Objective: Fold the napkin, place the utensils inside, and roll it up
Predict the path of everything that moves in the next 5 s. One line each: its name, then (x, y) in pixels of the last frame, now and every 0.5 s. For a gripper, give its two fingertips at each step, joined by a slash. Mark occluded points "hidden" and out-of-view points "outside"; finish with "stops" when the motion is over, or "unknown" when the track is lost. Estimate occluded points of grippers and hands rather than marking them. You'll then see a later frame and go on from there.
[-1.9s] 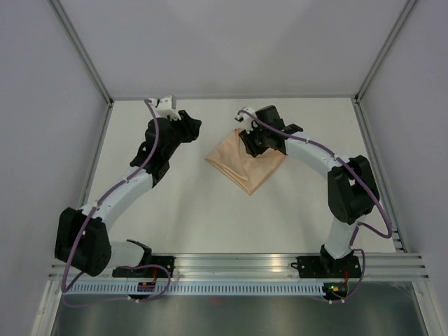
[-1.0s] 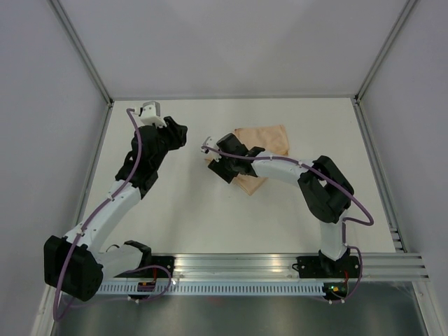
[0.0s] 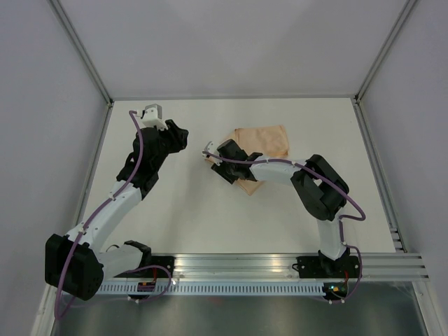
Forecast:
peach cloth napkin: (251, 155) (250, 156) (245, 161) (241, 168) (243, 172) (248, 174) (251, 176) (254, 179) (256, 179) (258, 180) (262, 182)
robot's left gripper: (178, 132)/(187, 131) (178, 133)/(186, 132) (177, 146)/(182, 145) (182, 153)/(190, 155) (198, 167)/(205, 172) (222, 182)/(227, 189) (234, 194)/(236, 203) (238, 196)/(239, 204) (240, 194)/(240, 203) (239, 192)/(240, 204) (243, 194)/(242, 204)
robot's right gripper: (227, 176)/(232, 169) (227, 174)/(228, 173) (226, 181)/(227, 179) (228, 190)/(228, 188) (233, 194)/(234, 192) (236, 196)/(236, 194) (239, 198)/(239, 197) (243, 202)/(243, 201) (244, 204)/(244, 202) (245, 205)/(245, 204) (247, 206)/(247, 205)

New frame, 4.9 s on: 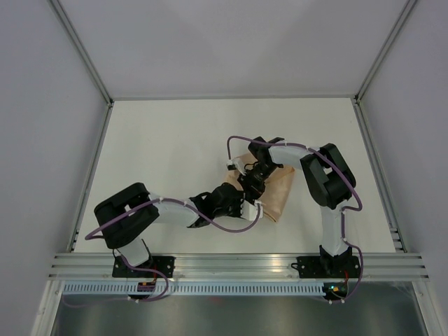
peach cloth napkin: (262, 182) (264, 183) (260, 181) (255, 179) (253, 178) (252, 178) (252, 178) (249, 179) stops
robot's left gripper: (242, 194)/(242, 204) (245, 204)/(245, 204) (249, 203)/(249, 203) (249, 206)/(249, 206) (247, 206)/(247, 206) stops
robot's right gripper: (247, 206)/(247, 205) (249, 205)/(250, 205) (255, 200)/(257, 195) (279, 168)/(283, 164) (292, 177)/(296, 171) (268, 202)/(269, 190) (256, 209)/(255, 195) (254, 205)/(253, 193) (256, 209)/(255, 197) (255, 209)/(253, 198) (254, 210)/(252, 200)

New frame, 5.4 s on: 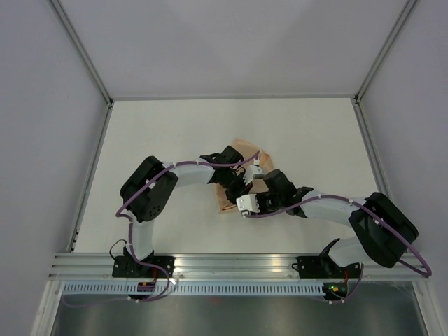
robot's left gripper: (246, 208)/(246, 208) (246, 207)/(247, 209) (242, 202)/(244, 206) (241, 199)/(244, 204) (242, 194)/(245, 199) (232, 171)/(237, 175) (211, 155)/(218, 157) (227, 160)/(235, 165) (225, 172)/(238, 182) (248, 189)/(255, 204) (251, 197)/(255, 213)

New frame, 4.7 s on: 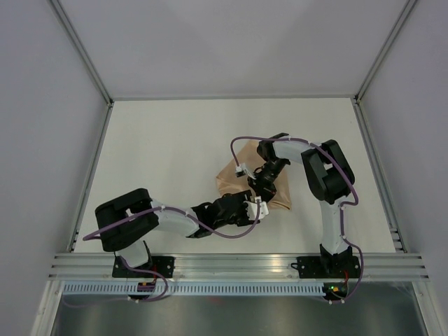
peach cloth napkin: (255, 181) (255, 181) (255, 181) (254, 181) (251, 181) (252, 181) (251, 181) (250, 182) (248, 182) (244, 183) (242, 183)
robot's left gripper: (250, 196)/(255, 212) (254, 196)/(258, 212) (257, 203)/(258, 209) (258, 206)/(258, 208) (256, 207)/(257, 207) (256, 206)/(256, 206) (254, 206)/(254, 206) (253, 207)/(253, 207) (252, 209)/(252, 209) (250, 208)/(250, 208) (246, 204)/(248, 206)
robot's right gripper: (259, 207)/(259, 207) (259, 208)/(259, 207) (259, 208)/(259, 207) (259, 207)/(259, 207) (262, 194)/(262, 189) (277, 177)/(280, 168) (266, 214)/(266, 200) (257, 211)/(256, 198) (255, 210)/(253, 201) (252, 207)/(252, 205) (251, 208)/(250, 207)

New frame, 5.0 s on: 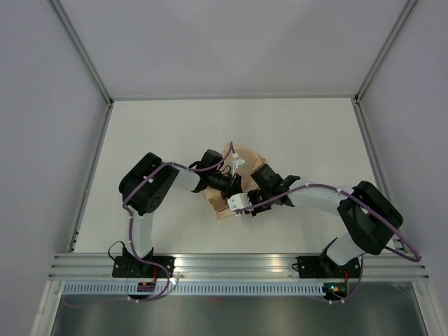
peach cloth napkin: (242, 183) (241, 184) (243, 187) (251, 192) (253, 192) (254, 193) (255, 193) (255, 193) (254, 193) (251, 194) (249, 196)
robot's left gripper: (246, 204)/(248, 205) (236, 186)/(239, 188) (198, 155)/(205, 156) (219, 166)/(227, 173) (249, 202)/(253, 214) (253, 215)/(255, 227) (257, 216)/(257, 219) (257, 218)/(258, 219) (258, 219)/(258, 219) (253, 219)/(254, 219) (253, 221)/(253, 221)
robot's right gripper: (251, 208)/(250, 207) (251, 210)/(250, 209) (252, 211)/(252, 211) (257, 218)/(257, 218) (257, 218)/(257, 218) (257, 218)/(257, 218) (258, 218)/(257, 218) (258, 217)/(258, 215) (263, 185)/(263, 181) (280, 188)/(282, 179) (263, 217)/(261, 202)

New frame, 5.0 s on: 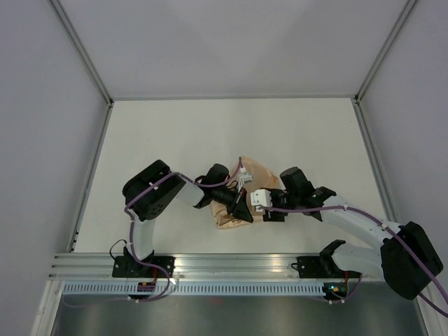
peach cloth napkin: (249, 196) (249, 196) (249, 195) (248, 194) (250, 194) (255, 195) (256, 195) (256, 195) (258, 195) (259, 193) (253, 194)
robot's left gripper: (253, 221)/(253, 221) (253, 221)/(253, 221) (251, 219)/(252, 219) (243, 189)/(246, 192) (215, 168)/(221, 171) (239, 202)/(243, 211) (254, 211)/(256, 224) (256, 211)/(257, 217) (258, 212)/(258, 215) stops
robot's right gripper: (263, 217)/(261, 202) (257, 224)/(254, 213) (255, 218)/(255, 218) (255, 218)/(255, 218) (255, 214)/(255, 214) (256, 215)/(256, 215) (257, 215)/(257, 215) (257, 215)/(257, 215) (259, 215)/(259, 213) (268, 182)/(269, 176) (273, 201)/(275, 188)

